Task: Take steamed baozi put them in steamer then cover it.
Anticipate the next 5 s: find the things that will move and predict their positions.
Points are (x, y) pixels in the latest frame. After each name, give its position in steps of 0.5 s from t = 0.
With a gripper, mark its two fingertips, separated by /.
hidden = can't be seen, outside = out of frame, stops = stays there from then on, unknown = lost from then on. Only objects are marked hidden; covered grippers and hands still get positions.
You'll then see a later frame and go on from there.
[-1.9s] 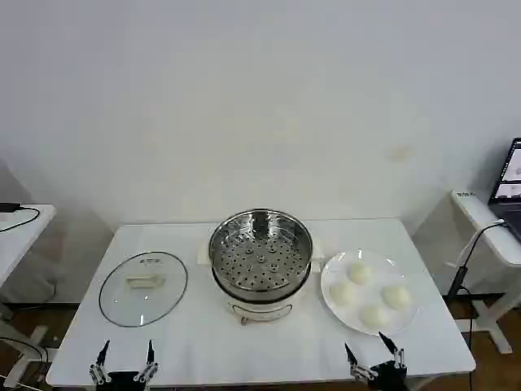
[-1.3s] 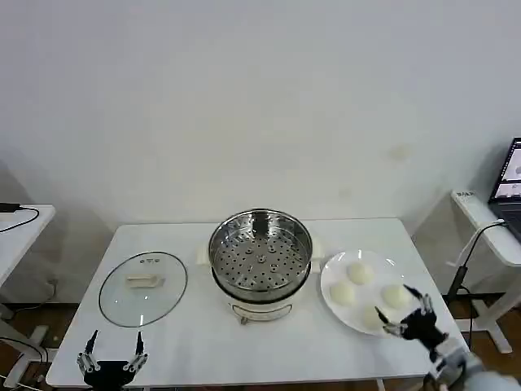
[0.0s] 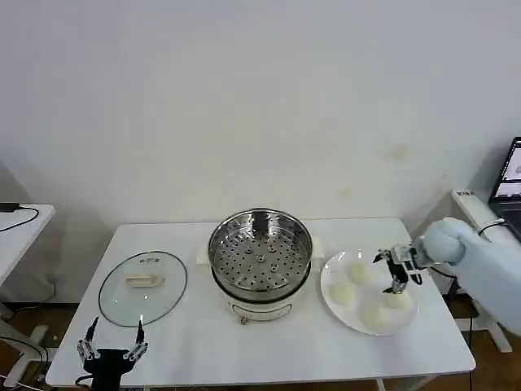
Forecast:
white baozi: (359, 273) (359, 273) (359, 273) (359, 273) (358, 272) (364, 258) (360, 231) (325, 211) (270, 222) (256, 230) (258, 232)
robot's right gripper: (376, 292)/(368, 268) (369, 287)/(360, 264) (364, 285)/(356, 263) (361, 285)/(353, 264) (359, 283)/(353, 266) (365, 270)/(359, 252) (360, 230)/(352, 211) (302, 217)/(291, 198) (263, 238)/(246, 223) (264, 241)/(245, 232) (266, 241)/(247, 234)

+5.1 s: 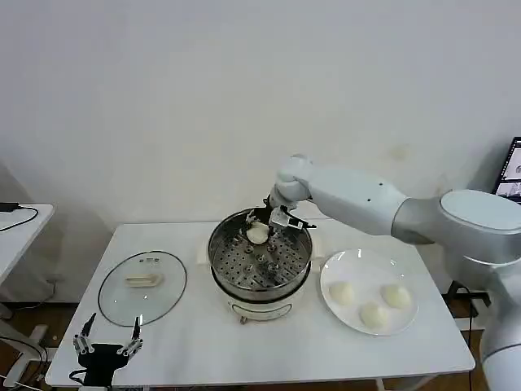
white baozi: (342, 293) (342, 293) (342, 293) (342, 293) (342, 293) (342, 293) (342, 293) (342, 293) (342, 293) (341, 291) (347, 281)
robot's left gripper: (101, 309)/(139, 312) (102, 309)/(140, 312) (109, 306)/(146, 310) (115, 298)/(151, 304) (116, 296)/(152, 302) (114, 295)/(150, 301) (113, 295)/(150, 301) (113, 295)/(149, 301) (113, 295)/(149, 300) (111, 295)/(148, 301) (115, 291)/(151, 298)
robot's right gripper: (266, 241)/(247, 235) (268, 242)/(245, 234) (275, 224)/(251, 211) (334, 226)/(316, 205) (363, 271)/(350, 246) (358, 295)/(347, 270) (350, 306)/(340, 281) (346, 306)/(336, 282) (345, 306)/(335, 282) (343, 303)/(336, 286) (353, 288)/(346, 270)

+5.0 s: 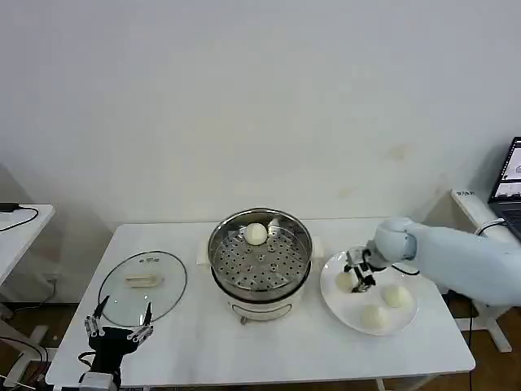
white baozi: (347, 281) (352, 238) (313, 221) (261, 238) (241, 253) (237, 256) stops
robot's left gripper: (115, 291)/(151, 298) (120, 286)/(156, 293) (115, 281)/(151, 288) (109, 276)/(146, 282) (109, 275)/(146, 282) (110, 276)/(147, 282) (110, 276)/(147, 282) (111, 276)/(148, 282) (111, 277)/(148, 284) (118, 274)/(154, 282) (121, 277)/(156, 284)
robot's right gripper: (353, 288)/(346, 270) (354, 242)/(348, 222) (303, 234)/(296, 213) (252, 258)/(248, 237) (239, 268)/(236, 248) (237, 268)/(234, 248) (232, 267)/(229, 247) (236, 264)/(231, 239) (275, 243)/(270, 217) (354, 254)/(345, 227) (397, 298)/(385, 270)

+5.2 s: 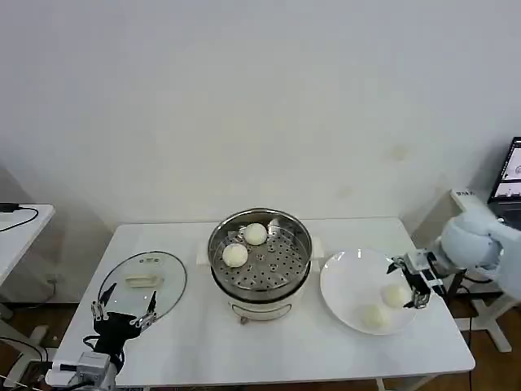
white baozi: (373, 316) (373, 316) (373, 316) (373, 316) (373, 315) (365, 281) (358, 247) (338, 220) (280, 230) (259, 262) (259, 273)
robot's left gripper: (121, 279)/(156, 286) (118, 282)/(153, 288) (116, 282)/(151, 289) (116, 283)/(151, 289) (116, 282)/(151, 288) (115, 281)/(150, 287) (115, 278)/(151, 284) (112, 277)/(147, 283) (103, 278)/(140, 284) (96, 281)/(134, 286) (98, 281)/(135, 286)
robot's right gripper: (399, 314)/(386, 285) (392, 329)/(380, 302) (383, 329)/(371, 302) (375, 330)/(365, 304) (372, 327)/(364, 307) (375, 316)/(367, 297) (377, 269)/(370, 250) (329, 225)/(320, 206) (275, 247)/(262, 231) (264, 277)/(247, 264) (269, 285)/(250, 274)

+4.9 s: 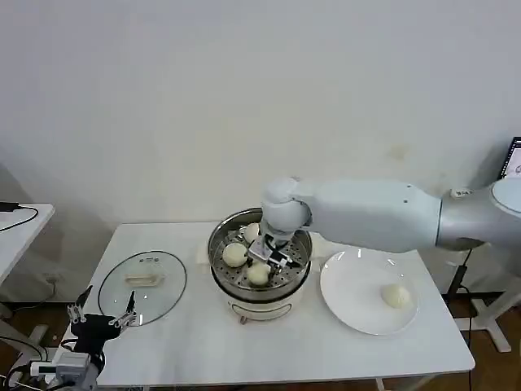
robot's left gripper: (97, 281)/(134, 286) (98, 281)/(135, 286) (99, 280)/(136, 285) (104, 274)/(140, 280) (111, 269)/(146, 276) (113, 274)/(147, 282) (114, 279)/(148, 287) stops
robot's right gripper: (267, 284)/(249, 274) (272, 287)/(254, 277) (274, 286)/(249, 271) (279, 253)/(258, 233) (344, 245)/(330, 220) (394, 281)/(382, 254) (409, 307)/(400, 280) (407, 309)/(400, 283) (401, 308)/(395, 283) (397, 307)/(392, 286) (396, 303)/(392, 285)

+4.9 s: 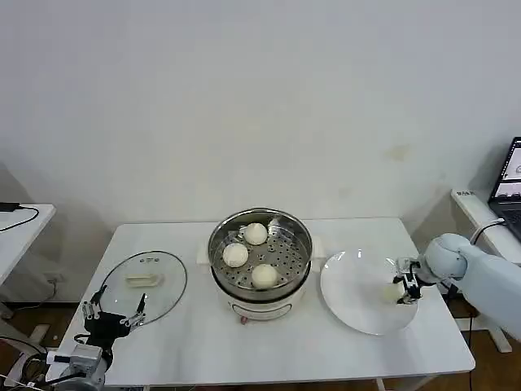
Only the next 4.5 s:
white baozi: (394, 292) (391, 267) (350, 219) (282, 222) (273, 244) (278, 249) stops
robot's left gripper: (111, 281)/(145, 289) (113, 277)/(147, 284) (113, 271)/(147, 279) (112, 271)/(147, 278) (111, 272)/(146, 279) (109, 270)/(144, 277) (109, 270)/(144, 277) (109, 270)/(144, 277) (111, 273)/(146, 280) (109, 275)/(142, 283)
robot's right gripper: (395, 304)/(391, 286) (389, 275)/(385, 257) (344, 230)/(341, 210) (281, 235)/(278, 215) (274, 257)/(272, 238) (280, 261)/(278, 243) (283, 264)/(280, 239) (281, 246)/(279, 220) (278, 216)/(283, 188) (292, 187)/(311, 162)

